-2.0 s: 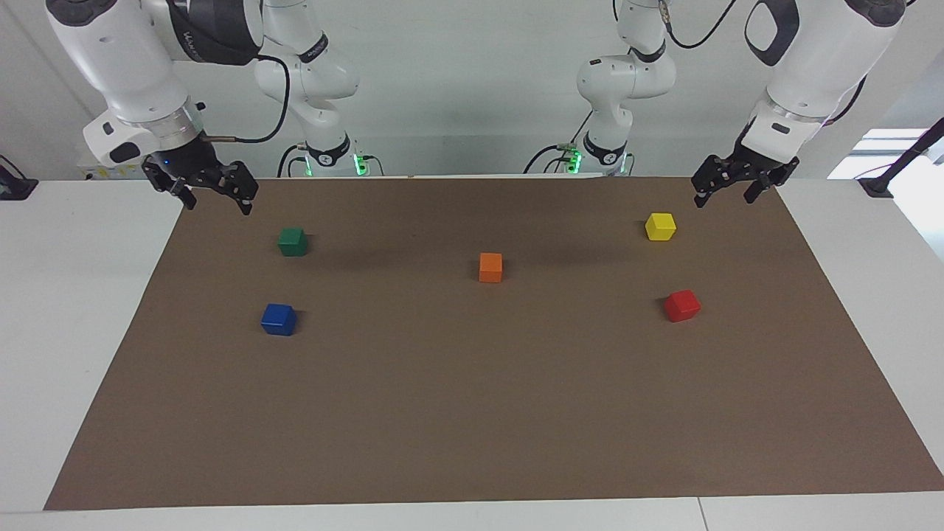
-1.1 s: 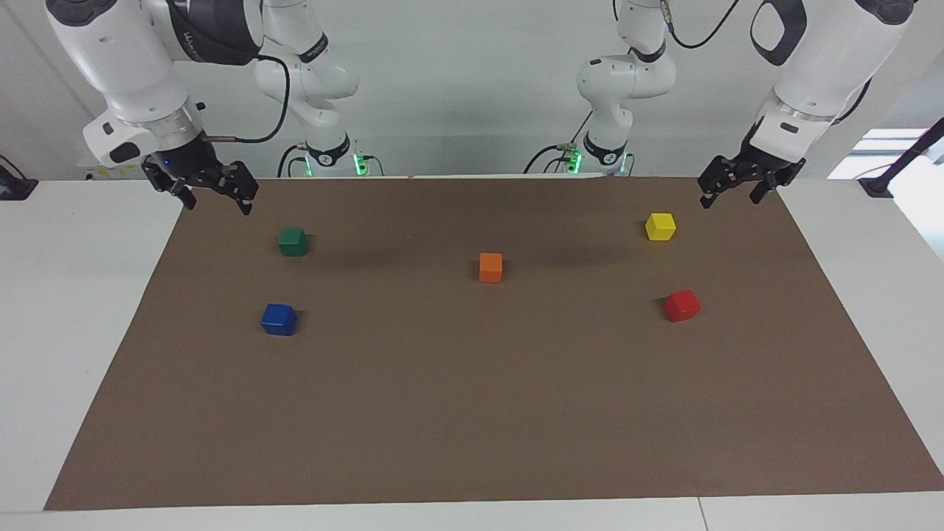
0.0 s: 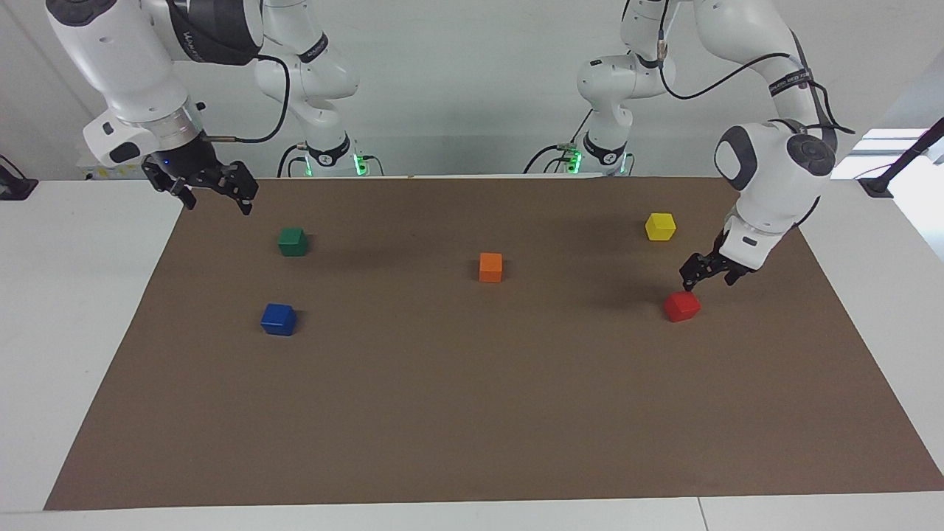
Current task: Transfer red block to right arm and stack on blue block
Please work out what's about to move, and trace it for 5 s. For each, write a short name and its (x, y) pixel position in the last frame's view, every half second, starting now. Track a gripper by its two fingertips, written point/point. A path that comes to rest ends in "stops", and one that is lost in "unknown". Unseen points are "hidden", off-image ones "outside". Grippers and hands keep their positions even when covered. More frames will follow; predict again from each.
red block: (681, 305) (681, 305) (682, 306) (684, 305) (686, 287) (636, 257) (596, 228) (555, 203) (534, 187) (496, 190) (489, 197)
robot's left gripper: (689, 289)/(728, 283) (678, 302)/(714, 295) (669, 311)/(704, 303) (663, 315)/(693, 308) (679, 296)/(697, 287) (629, 265)/(633, 249) (590, 240)/(587, 221) (554, 218)/(551, 194) (531, 204)/(525, 179) (496, 204)/(490, 181) (487, 210)/(482, 190)
robot's right gripper: (194, 205)/(246, 210) (194, 205)/(245, 210) (193, 208)/(246, 211) (269, 243)/(308, 221) (347, 244)/(354, 206) (394, 205)/(370, 162) (418, 198)/(383, 164) (447, 207)/(416, 175) (469, 219)/(441, 190) (486, 233)/(461, 204) (506, 235)/(485, 205)

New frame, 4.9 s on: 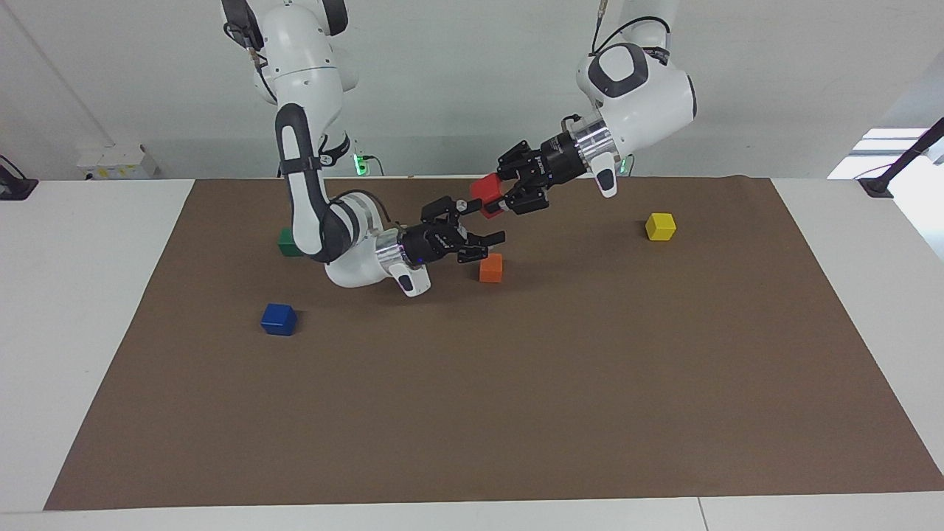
red block: (488, 195) (491, 205) (496, 218) (498, 227) (499, 231) (500, 237) (501, 243) (497, 266) (493, 288) (466, 299) (390, 294)
robot's left gripper: (486, 209)/(481, 188) (490, 220)/(485, 199) (495, 234)/(488, 213) (498, 244)/(490, 223) (497, 247)/(489, 226) (497, 247)/(487, 222) (513, 248)/(500, 210) (589, 251)/(576, 213) (631, 254)/(632, 223) (674, 256)/(684, 228) (691, 250)/(718, 229)
robot's right gripper: (504, 234)/(482, 204) (505, 237)/(485, 206) (506, 241)/(486, 210) (507, 241)/(493, 219) (506, 243)/(495, 223) (506, 250)/(497, 231) (505, 255)/(497, 236) (501, 272)/(496, 254) (493, 300)/(492, 282) (462, 309)/(468, 294) (382, 302)/(399, 293)

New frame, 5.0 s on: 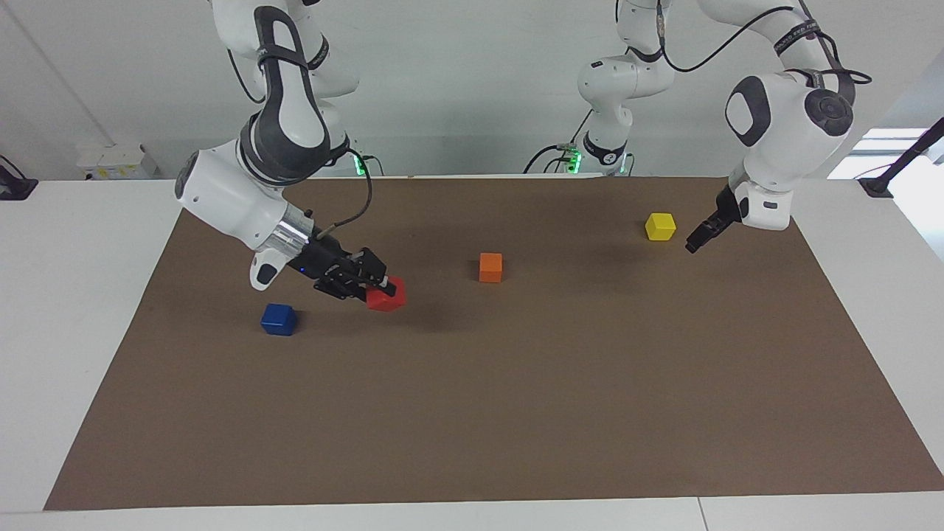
red block: (385, 294) (293, 280) (258, 301) (265, 318) (271, 316) stops
robot's left gripper: (691, 250)/(718, 229) (701, 245)/(740, 234) (708, 235)/(754, 234) (683, 233)/(728, 235) (684, 231)/(730, 233) (684, 231)/(731, 232) (685, 231)/(731, 233) (685, 232)/(731, 234) (689, 230)/(736, 231) stops
robot's right gripper: (377, 301)/(395, 293) (272, 285)/(298, 284) (235, 303)/(263, 305) (250, 321)/(275, 324) (260, 317)/(284, 320) (257, 314)/(281, 318) (255, 312)/(279, 316) (256, 312)/(279, 315) (252, 305)/(288, 310) (246, 295)/(287, 302) (230, 262)/(277, 265)

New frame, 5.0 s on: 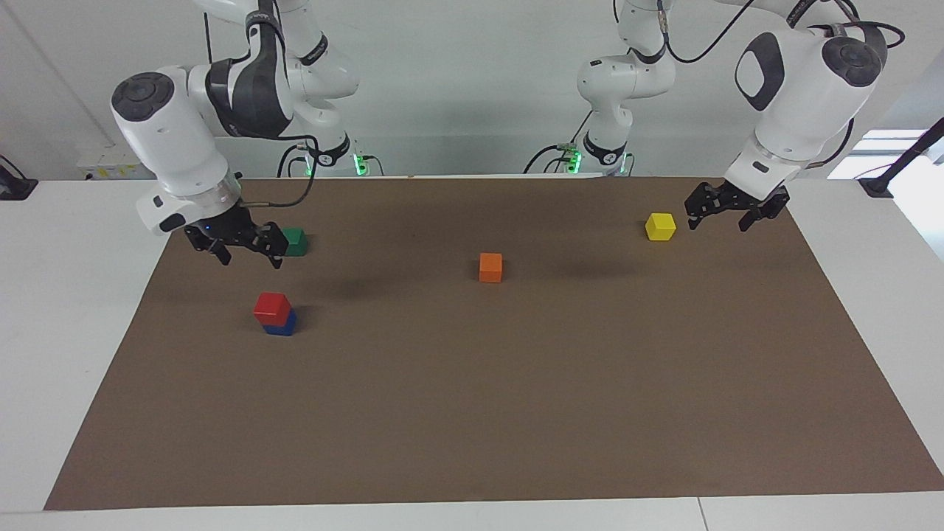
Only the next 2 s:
robot's right gripper: (229, 259)/(276, 263) (217, 218)/(267, 219) (210, 216)/(261, 218) (201, 217)/(252, 219) (197, 219)/(249, 221)

